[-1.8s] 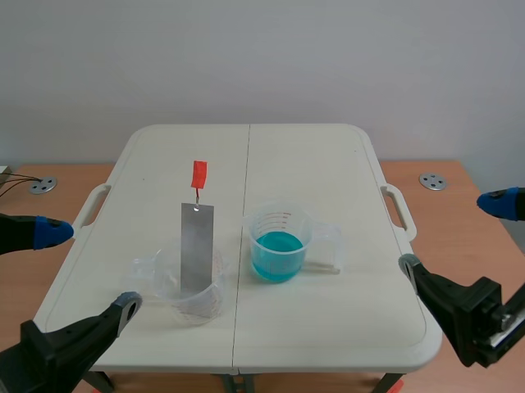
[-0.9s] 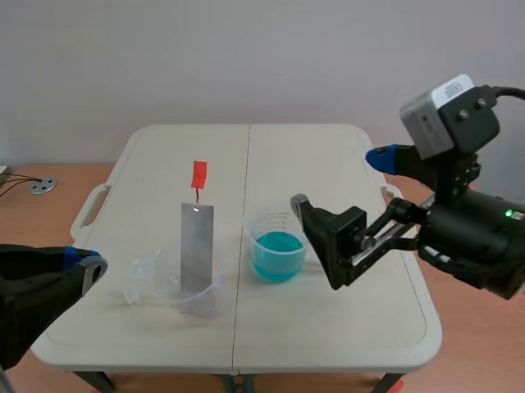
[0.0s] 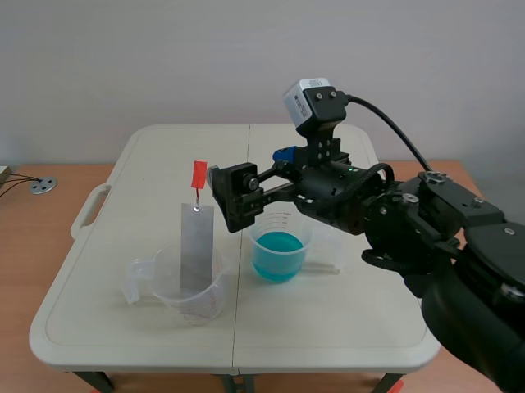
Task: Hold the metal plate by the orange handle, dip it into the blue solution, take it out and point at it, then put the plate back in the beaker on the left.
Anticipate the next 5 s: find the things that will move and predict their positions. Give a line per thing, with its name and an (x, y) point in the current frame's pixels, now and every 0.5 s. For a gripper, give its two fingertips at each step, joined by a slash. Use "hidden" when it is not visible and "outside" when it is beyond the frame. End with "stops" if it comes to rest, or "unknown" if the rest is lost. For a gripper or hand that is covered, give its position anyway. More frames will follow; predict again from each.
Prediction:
metal plate with orange handle: (197, 247) (197, 247) (197, 247) (197, 247) (197, 247) (193, 247) (189, 247) (185, 248) (180, 248) (166, 214) (154, 169)
robot's right gripper: (218, 172)/(278, 160) (173, 160)/(234, 153) (157, 176)/(219, 170) (158, 173)/(213, 173) (164, 181)/(209, 183) (178, 171)/(199, 172) (188, 172)/(189, 172) (169, 176)/(171, 176) (150, 182)/(152, 181) (130, 145)/(131, 144) (98, 89)/(100, 88)

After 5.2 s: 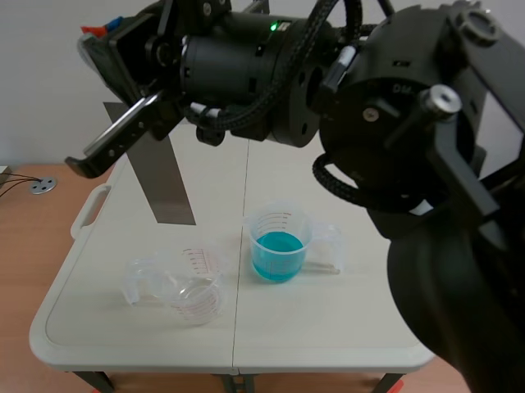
metal plate with orange handle: (149, 148) (230, 132) (275, 102) (302, 108) (305, 111) (303, 111) (301, 111) (300, 112) (298, 120) (294, 139) (289, 156)
robot's left gripper: outside outside outside (3, 231)/(3, 231) (121, 202)/(121, 202) (177, 206)/(177, 206) (227, 199)/(227, 199) (238, 189)/(238, 189) (212, 191)/(212, 191) (76, 148)/(76, 148) outside
robot's right gripper: (100, 46)/(103, 45) (200, 34)/(202, 33) (262, 3)/(264, 2) (297, 20)/(298, 19) (297, 16)/(298, 15) (296, 17)/(297, 16) (294, 19)/(295, 18) (294, 19)/(295, 18) (293, 20)/(295, 19) (283, 57)/(285, 56) (278, 80)/(279, 79)

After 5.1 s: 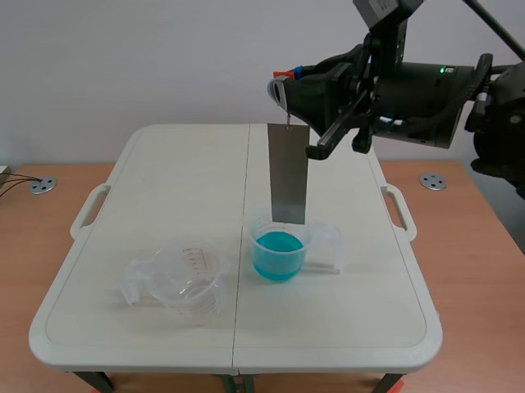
metal plate with orange handle: (288, 160) (291, 201) (288, 214) (287, 214) (287, 215) (286, 216) (286, 216) (294, 196) (287, 171) (280, 147) (274, 127)
robot's right gripper: (281, 85)/(282, 85) (286, 133)/(287, 133) (283, 154)/(284, 153) (281, 156)/(282, 155) (281, 155)/(282, 154) (279, 157)/(280, 156) (279, 157)/(280, 156) (289, 132)/(290, 132) (276, 107)/(277, 106) (273, 57)/(274, 56) (267, 39)/(268, 38)

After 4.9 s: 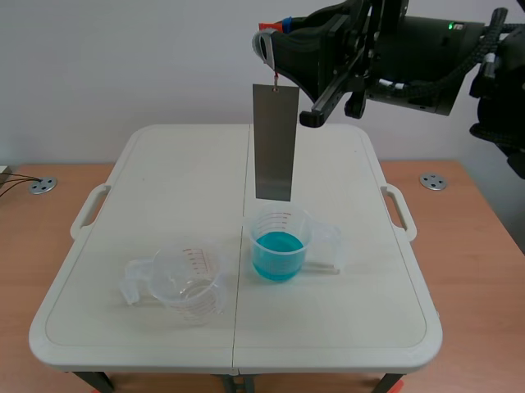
metal plate with orange handle: (274, 127) (275, 128) (275, 130) (276, 130) (276, 130) (276, 130) (276, 130) (243, 132) (211, 134) (178, 151) (144, 179)
robot's left gripper: outside (47, 193)/(47, 193) (155, 191)/(155, 191) (215, 205)/(215, 205) (230, 196)/(230, 196) (210, 183)/(210, 183) (19, 173)/(19, 173) outside outside outside outside
robot's right gripper: (267, 40)/(269, 39) (267, 40)/(268, 39) (267, 41)/(268, 40) (267, 45)/(269, 44) (267, 45)/(268, 44) (267, 45)/(268, 44) (267, 45)/(268, 44) (252, 35)/(253, 34) (199, 23)/(201, 22) (131, 62)/(132, 61) (103, 87)/(104, 86)

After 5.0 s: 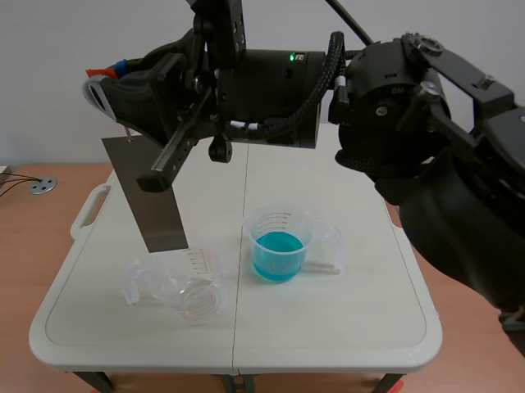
metal plate with orange handle: (144, 179) (144, 185) (154, 223) (171, 238) (178, 259) (182, 250) (189, 248) (194, 247) stops
robot's left gripper: outside outside outside outside outside outside outside outside outside outside (29, 286)/(106, 342)
robot's right gripper: (103, 87)/(104, 86) (100, 95)/(101, 94) (111, 144)/(113, 142) (140, 174)/(141, 173) (153, 201)/(154, 200) (144, 197)/(168, 176) (154, 176)/(205, 139) (236, 95)/(292, 62) (308, 170)/(362, 131) (326, 217)/(387, 173) (329, 230)/(389, 186)

